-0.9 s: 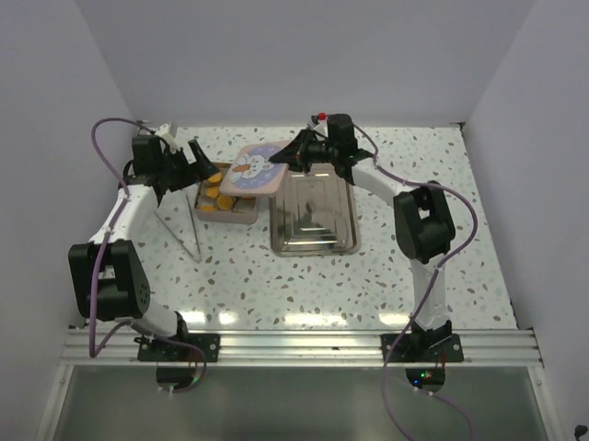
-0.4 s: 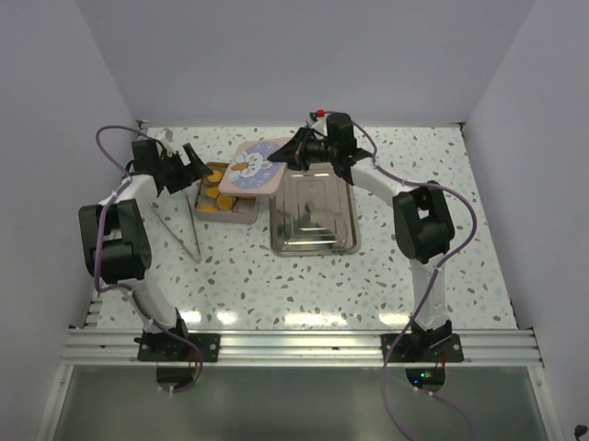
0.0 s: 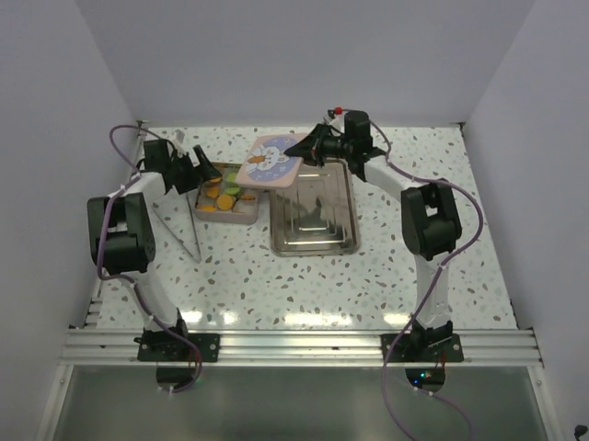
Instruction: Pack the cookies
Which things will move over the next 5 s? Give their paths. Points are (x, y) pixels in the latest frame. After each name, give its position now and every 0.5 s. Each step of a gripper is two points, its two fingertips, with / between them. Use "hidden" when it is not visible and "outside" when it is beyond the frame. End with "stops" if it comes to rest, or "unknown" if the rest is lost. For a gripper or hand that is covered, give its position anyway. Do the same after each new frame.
pink lid with bunny picture: (271, 161) (276, 168) (261, 182) (259, 186) (262, 192) (263, 197) (264, 197) (269, 195) (272, 193) stops
pink square tin of cookies: (228, 194) (254, 197) (260, 199) (261, 200) (262, 202) (263, 203) (264, 203) (269, 201) (272, 199) stops
rectangular metal tray: (314, 208) (328, 211) (333, 211) (336, 211) (337, 212) (338, 212) (338, 212) (341, 214) stops
robot's left gripper: (200, 185)/(220, 175) (228, 189)/(247, 180) (231, 192)/(250, 182) (231, 196)/(249, 187) (231, 203)/(249, 195) (232, 205)/(251, 198) (235, 203)/(254, 197) (239, 197)/(260, 192) (244, 191)/(265, 186) stops
robot's right gripper: (285, 154)/(285, 156) (286, 161)/(287, 163) (271, 174)/(272, 176) (271, 179)/(272, 180) (276, 192)/(279, 195) (282, 191)/(290, 199) (300, 193)/(308, 201) (296, 192)/(304, 201) (294, 188)/(302, 197) (298, 194)/(302, 198) (297, 196)/(304, 203)

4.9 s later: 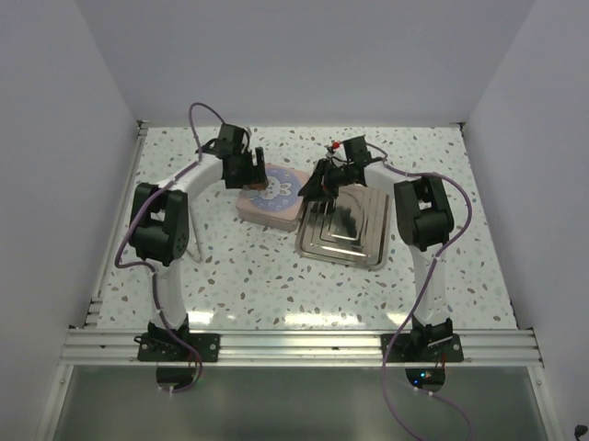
robot's left gripper: (246, 188)/(268, 184) (249, 189)/(271, 185) (249, 190)/(271, 186) (248, 192)/(270, 189) (237, 186)/(264, 181) (215, 183)/(245, 179) (178, 204)/(210, 194) (169, 219)/(202, 214) (172, 215)/(203, 212) (176, 210)/(207, 210) (176, 210)/(207, 209)
robot's right gripper: (299, 195)/(304, 200) (303, 193)/(305, 195) (289, 208)/(289, 208) (288, 206)/(288, 206) (288, 162)/(302, 170) (328, 199)/(348, 200) (361, 231)/(385, 229) (363, 248)/(389, 243) (355, 221)/(384, 223) (378, 229)/(409, 229) (381, 216)/(411, 215)

